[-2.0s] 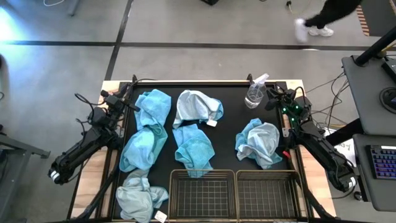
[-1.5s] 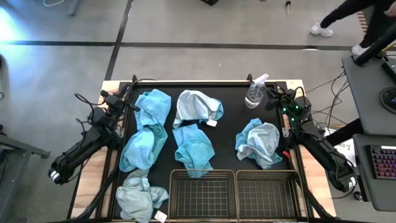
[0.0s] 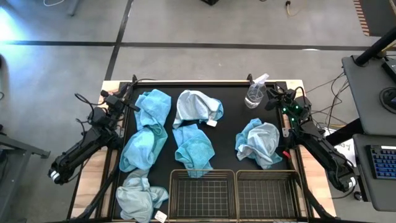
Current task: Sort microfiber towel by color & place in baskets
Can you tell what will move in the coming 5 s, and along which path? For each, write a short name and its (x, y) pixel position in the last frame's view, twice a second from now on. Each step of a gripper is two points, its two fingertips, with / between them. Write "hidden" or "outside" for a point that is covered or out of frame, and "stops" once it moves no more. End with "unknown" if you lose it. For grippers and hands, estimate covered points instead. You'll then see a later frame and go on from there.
right gripper: (269, 90)/(272, 88) (269, 90)/(272, 88) (269, 90)/(272, 88) (269, 90)/(272, 88) (269, 89)/(272, 88) (275, 87)/(277, 85) stops

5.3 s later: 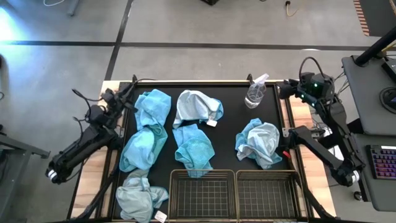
right gripper: (277, 87)/(278, 85) (275, 85)/(277, 83) (278, 87)/(279, 85) (276, 88)/(277, 86) (271, 96)/(273, 93) (257, 115)/(261, 110) (252, 131)/(258, 120) (251, 137)/(257, 125) (251, 142)/(257, 128) (252, 143)/(257, 132) (253, 141)/(255, 136)

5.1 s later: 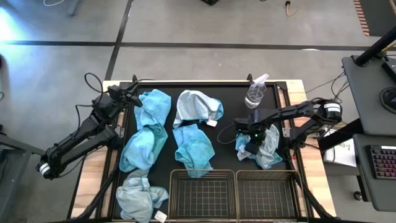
pale gray-blue microfiber towel: (260, 144) (255, 143) (249, 140) (243, 138) (247, 152) (255, 178) (261, 193) (267, 190) (267, 188) (266, 190) (264, 193)
right gripper: (253, 140)/(254, 137) (249, 136)/(250, 132) (244, 130)/(245, 127) (241, 127)/(242, 124) (250, 142)/(250, 139) (261, 167)/(260, 164) (268, 182)/(267, 179) (270, 181)/(269, 179) (271, 179)/(270, 177) (269, 188)/(264, 175) (265, 185)/(260, 171)

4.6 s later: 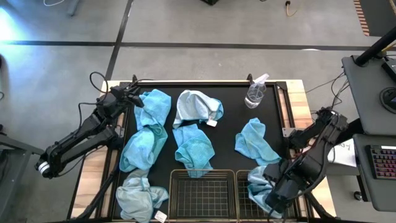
bright blue microfiber towel: (256, 144) (256, 144) (256, 144) (256, 144) (256, 144) (256, 144) (256, 144) (256, 144) (256, 144) (256, 144) (240, 143)
right gripper: (269, 190)/(262, 175) (264, 184)/(259, 170) (260, 173)/(257, 159) (259, 149)/(260, 132) (254, 144)/(256, 127) (250, 144)/(253, 128) (250, 147)/(252, 131) (251, 146)/(253, 135) (252, 144)/(253, 139) (252, 144)/(253, 141) (239, 140)/(240, 137)

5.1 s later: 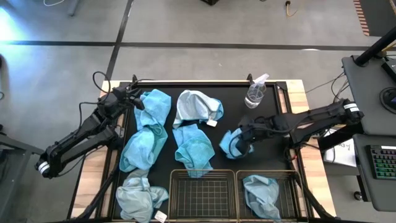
bright blue microfiber towel: (236, 143) (212, 144) (211, 175) (209, 191) (209, 197) (210, 195) (209, 192) (209, 192) (208, 192) (207, 189) (214, 190)
right gripper: (236, 139)/(236, 136) (222, 136)/(223, 134) (218, 170)/(218, 168) (213, 192)/(213, 190) (215, 199)/(215, 197) (214, 196)/(214, 194) (213, 191)/(213, 189) (213, 191)/(214, 186) (213, 193)/(214, 185) (218, 199)/(215, 188) (218, 193)/(213, 197)

